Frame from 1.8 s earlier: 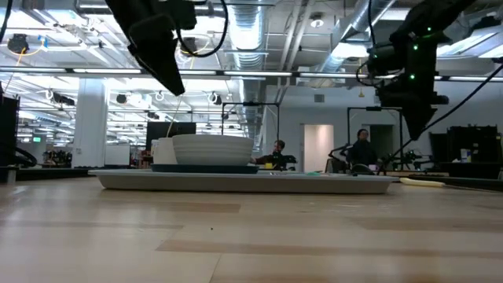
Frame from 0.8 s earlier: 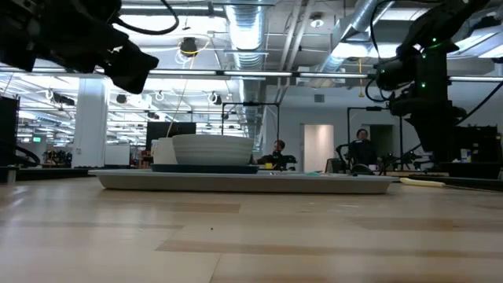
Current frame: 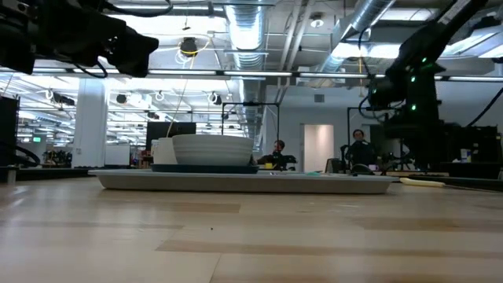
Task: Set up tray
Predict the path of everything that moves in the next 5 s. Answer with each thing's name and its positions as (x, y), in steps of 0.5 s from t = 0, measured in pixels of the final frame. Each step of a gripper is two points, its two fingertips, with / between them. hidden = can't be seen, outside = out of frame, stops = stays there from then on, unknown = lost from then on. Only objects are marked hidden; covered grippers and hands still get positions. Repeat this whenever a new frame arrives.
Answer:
knife with pale yellow handle: (437, 185) (437, 185) (437, 185) (437, 185) (437, 185) (435, 185) (430, 186) (422, 186) (415, 186) stops
robot's right gripper: (423, 171)/(433, 169) (433, 184)/(440, 179) (427, 184)/(434, 179) (427, 183)/(433, 179) (432, 169)/(432, 169) (445, 189)/(445, 189) (429, 190)/(429, 190) (415, 189)/(415, 189) (398, 163)/(399, 163) (410, 168)/(420, 167) (418, 194)/(425, 189)

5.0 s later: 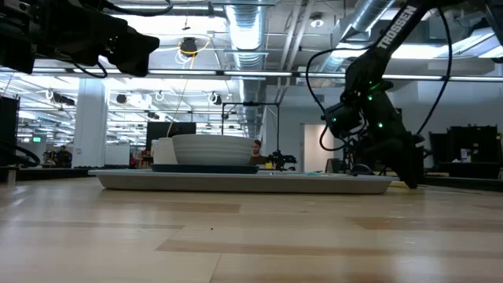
knife with pale yellow handle: (412, 186) (410, 186) hidden hidden hidden hidden (385, 184) (400, 185) (418, 185) stops
robot's left gripper: (156, 40)/(126, 26) (156, 40)/(126, 26) (153, 38)/(122, 23) (154, 36)/(122, 22) (154, 36)/(122, 22) (154, 37)/(122, 23) (154, 38)/(123, 24) (154, 38)/(122, 24) (154, 37)/(123, 24) (153, 37)/(122, 22) (150, 51)/(118, 38)
robot's right gripper: (418, 194)/(425, 189) (420, 195)/(421, 194) (400, 161)/(400, 161) (378, 137)/(379, 137) (352, 171)/(353, 171) (355, 187)/(355, 187) (375, 189)/(375, 189) (396, 190)/(396, 190) (414, 166)/(414, 166) (414, 128)/(418, 127) (409, 138)/(426, 137)

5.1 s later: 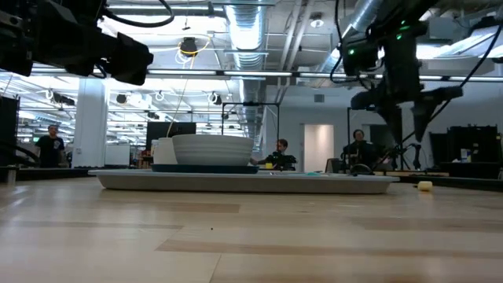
knife with pale yellow handle: (421, 186) (421, 186) (425, 186) (422, 186) (385, 158) (351, 142) (334, 161) (334, 166) (335, 167) hidden hidden
robot's right gripper: (400, 143)/(418, 142) (409, 179)/(427, 176) (423, 195)/(440, 194) (424, 195)/(428, 194) (394, 156)/(397, 156) (347, 142)/(350, 144) (324, 166)/(327, 167) (329, 168)/(332, 169) (331, 169)/(336, 170) (328, 168)/(339, 170) (325, 132)/(337, 137)

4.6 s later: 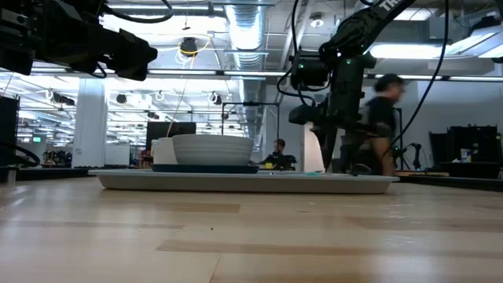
robot's left gripper: (154, 50)/(124, 40) (153, 44)/(123, 34) (130, 28)/(90, 6) (117, 3)/outside (137, 57)/(115, 32) (137, 90)/(126, 75) (133, 86)/(116, 74) (126, 101)/(108, 86) (127, 91)/(110, 75) (124, 66)/(105, 47) (124, 66)/(105, 47)
robot's right gripper: (327, 168)/(340, 171) (332, 121)/(343, 126) (388, 105)/(392, 105) (390, 19)/(384, 34) (450, 17)/(427, 34) (447, 54)/(428, 68) (460, 55)/(437, 67) stops

